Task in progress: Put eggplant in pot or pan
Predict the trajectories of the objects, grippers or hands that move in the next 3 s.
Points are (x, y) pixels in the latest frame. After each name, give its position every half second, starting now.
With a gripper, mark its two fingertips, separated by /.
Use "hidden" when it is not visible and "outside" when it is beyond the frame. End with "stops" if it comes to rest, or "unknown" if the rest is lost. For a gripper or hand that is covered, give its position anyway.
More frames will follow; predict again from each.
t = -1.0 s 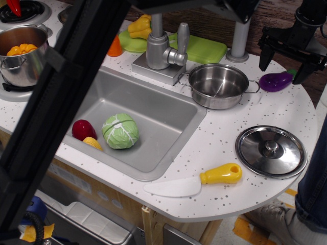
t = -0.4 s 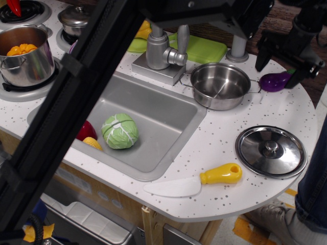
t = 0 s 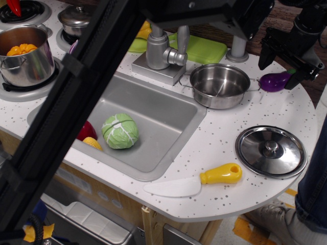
purple toy eggplant: (276, 82) (276, 82) (276, 82) (273, 81) (274, 81) (277, 79) (279, 75)
black robot gripper: (262, 69)/(288, 89) (265, 70)/(286, 91) (262, 69)/(285, 88) (259, 74)/(281, 89) (262, 76)/(282, 90) (264, 74)/(285, 89) (268, 68)/(289, 84)

